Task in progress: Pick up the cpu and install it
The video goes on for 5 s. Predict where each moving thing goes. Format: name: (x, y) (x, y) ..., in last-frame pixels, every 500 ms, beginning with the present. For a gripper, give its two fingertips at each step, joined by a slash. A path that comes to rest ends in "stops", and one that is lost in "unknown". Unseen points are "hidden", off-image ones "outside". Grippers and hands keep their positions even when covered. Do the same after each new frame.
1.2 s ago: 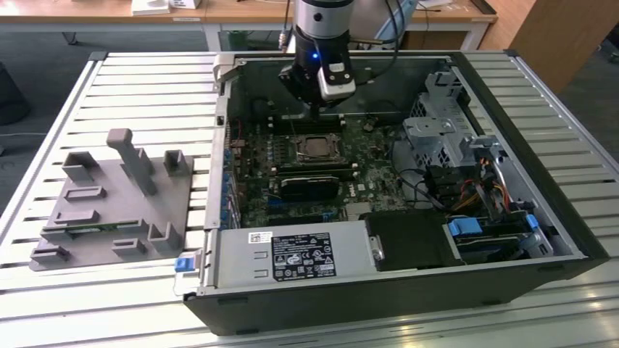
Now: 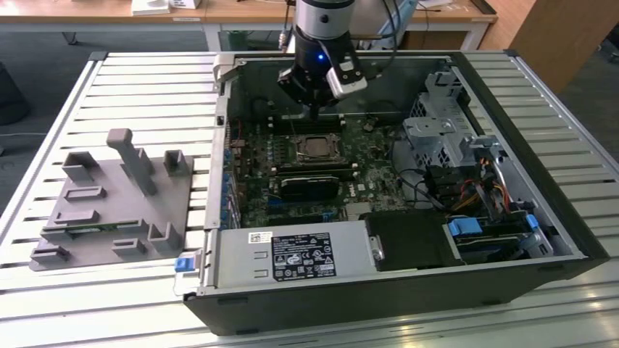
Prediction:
gripper: (313, 131)/(313, 131) (312, 131)/(312, 131) (311, 132)/(310, 132) (301, 133)/(301, 133) (292, 136)/(292, 136) (286, 137)/(286, 137) (283, 137)/(282, 137) (281, 135)/(281, 135) (281, 132)/(280, 132) (284, 131)/(284, 131) (291, 130)/(290, 130)

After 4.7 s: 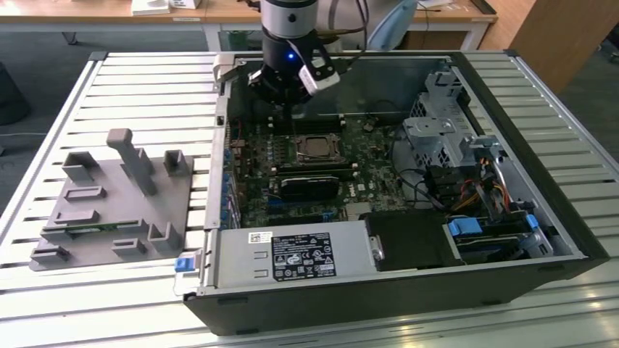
metal CPU socket lever: (294, 127) (299, 125) (305, 126) (311, 129) stops
gripper: (287, 130)/(286, 131) (294, 129)/(294, 129) (299, 129)/(298, 129) (299, 127)/(298, 127) (301, 128)/(301, 128) (305, 130)/(305, 130) (306, 132)/(306, 132) (308, 133)/(308, 133) (311, 134)/(311, 134) stops

